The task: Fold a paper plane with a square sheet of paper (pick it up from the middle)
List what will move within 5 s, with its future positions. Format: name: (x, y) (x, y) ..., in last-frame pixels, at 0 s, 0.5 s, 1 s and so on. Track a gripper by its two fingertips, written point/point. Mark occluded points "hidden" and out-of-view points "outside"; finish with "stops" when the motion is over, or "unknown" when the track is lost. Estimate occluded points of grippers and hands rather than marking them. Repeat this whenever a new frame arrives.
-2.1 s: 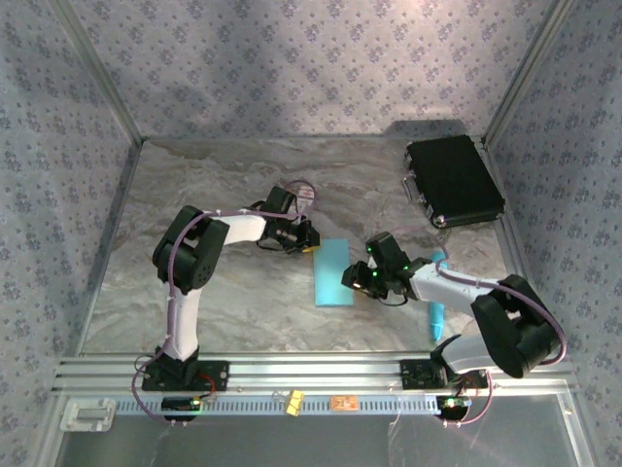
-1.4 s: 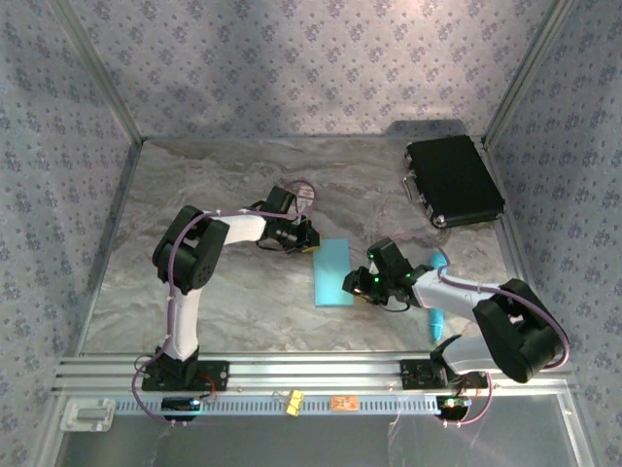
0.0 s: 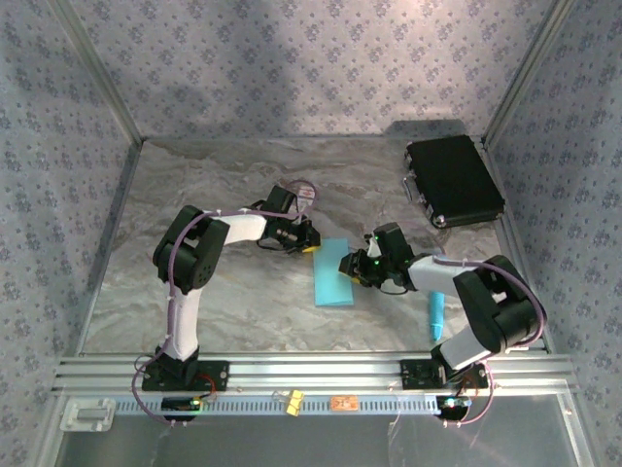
light blue paper sheet: (332, 272) (333, 272) (333, 267) (334, 264) (335, 263) stops
robot's left gripper: (319, 247)/(321, 246) (320, 249)/(324, 247) (315, 244)/(325, 241) (305, 241)/(317, 238) (309, 245)/(320, 244) (326, 259)/(337, 263) (338, 281)/(351, 293) (333, 286)/(345, 304) (333, 282)/(344, 298) (339, 286)/(342, 290) (338, 280)/(338, 280)
robot's right gripper: (339, 269)/(346, 274) (341, 271)/(344, 273) (342, 266)/(343, 266) (344, 259)/(345, 260) (343, 264)/(345, 266) (345, 259)/(347, 260) (343, 260)/(344, 261) (342, 258)/(343, 259) (342, 256)/(343, 258) (342, 257)/(344, 259) (358, 253)/(362, 258)

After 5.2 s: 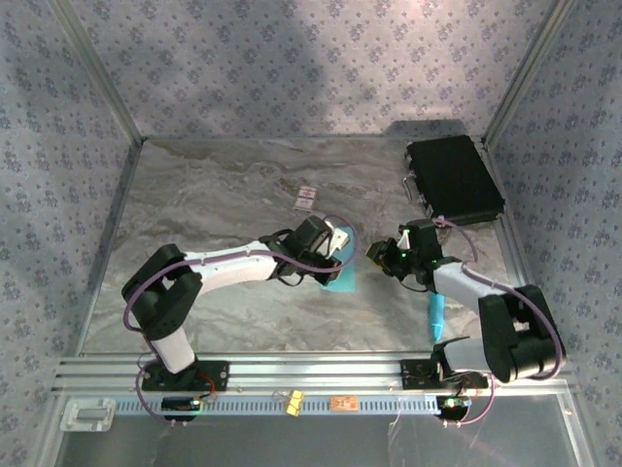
robot's right gripper: (367, 254)/(371, 259) (350, 271)/(351, 272) (345, 269)/(346, 270) (345, 269)/(346, 270) (345, 274)/(346, 275) (352, 277)/(353, 278) stops

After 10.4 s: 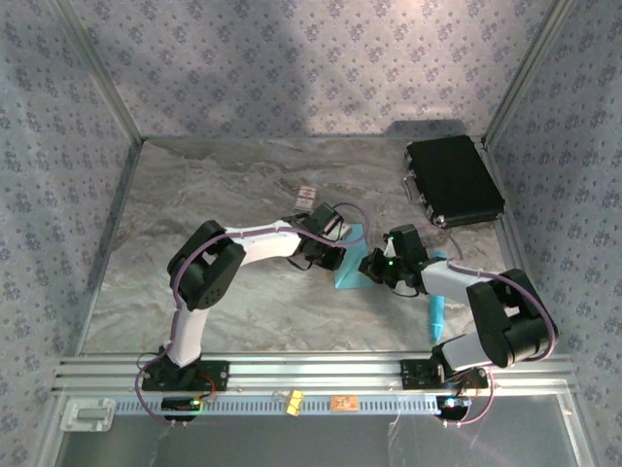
robot's right gripper: (359, 269)/(359, 269) (346, 261)/(346, 262) (348, 267)/(348, 267) (348, 256)/(349, 256) (355, 260)/(355, 260) (361, 253)/(362, 254) (369, 247)/(370, 248) (348, 256)/(348, 257) (350, 267)/(350, 267) (345, 270)/(345, 271) (352, 264)/(352, 265)

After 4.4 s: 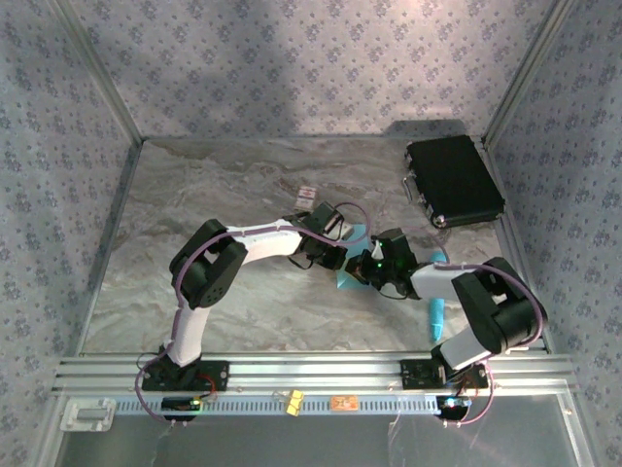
robot's left gripper: (339, 264)/(339, 265) (339, 264)/(339, 264) (339, 264)/(339, 264) (327, 261)/(337, 265) (348, 264)/(348, 264) (352, 276)/(352, 276) (346, 283)/(346, 283) (339, 289)/(341, 289) (340, 282)/(341, 282) (345, 276)/(346, 276) (343, 277)/(343, 277)
robot's right gripper: (345, 269)/(345, 269) (348, 270)/(349, 270) (355, 261)/(355, 261) stops

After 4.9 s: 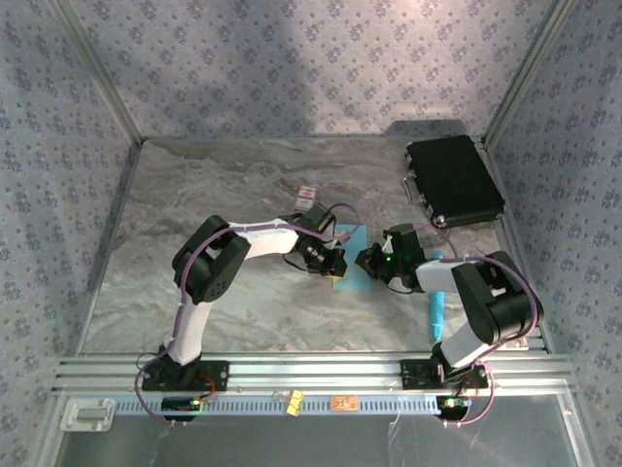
robot's left gripper: (343, 277)/(343, 277) (344, 277)/(344, 277) (342, 278)/(342, 278) (341, 278)/(341, 278) (343, 274)/(345, 274) (339, 282)/(342, 282) (338, 274)/(341, 274) (338, 255)/(341, 255) (334, 266)/(336, 266) stops
robot's right gripper: (355, 261)/(356, 262) (358, 260)/(359, 260) (371, 251)/(372, 252) (354, 255)/(355, 256) (354, 255)/(354, 255) (354, 255)/(354, 256) (355, 256)/(356, 257) (358, 253)/(363, 257) (358, 272)/(365, 277) (358, 276)/(371, 285) (352, 265)/(363, 274)

